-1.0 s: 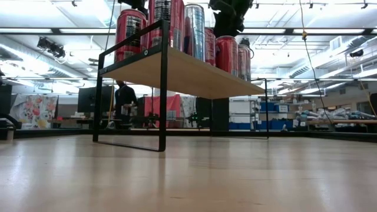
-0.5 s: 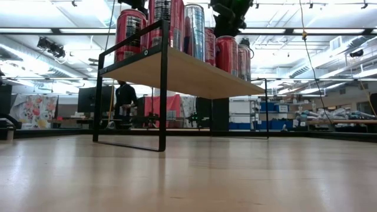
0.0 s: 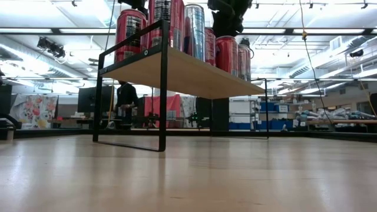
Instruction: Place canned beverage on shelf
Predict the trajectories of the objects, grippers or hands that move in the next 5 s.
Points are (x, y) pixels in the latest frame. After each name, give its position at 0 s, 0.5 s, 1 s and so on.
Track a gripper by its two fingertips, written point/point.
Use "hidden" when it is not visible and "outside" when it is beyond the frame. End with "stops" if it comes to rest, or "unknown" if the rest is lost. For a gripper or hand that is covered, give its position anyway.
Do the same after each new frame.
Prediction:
robot's left gripper: (170, 19)/(173, 7) (168, 15)/(171, 3) (172, 28)/(176, 18) (185, 53)/(191, 45) (189, 60)/(195, 51) (191, 58)/(196, 49) (179, 32)/(183, 23) outside (130, 16)/(129, 1) (114, 32)/(110, 18) (108, 50)/(108, 42)
robot's right gripper: (210, 43)/(217, 48) (212, 47)/(220, 50) (207, 38)/(216, 42) (206, 40)/(215, 44) (206, 40)/(215, 45) (206, 41)/(215, 45) (210, 6)/(219, 17) outside outside/(268, 20) (270, 16)/(270, 43) (288, 19)/(281, 48)

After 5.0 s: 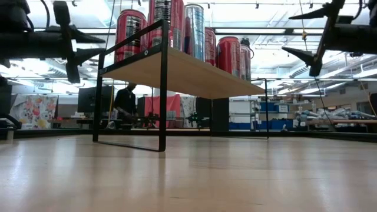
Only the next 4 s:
robot's left gripper: (108, 50)/(108, 42) (108, 61)/(109, 55) stops
robot's right gripper: (288, 19)/(281, 48) (285, 36)/(283, 59) (284, 44)/(283, 55) stops

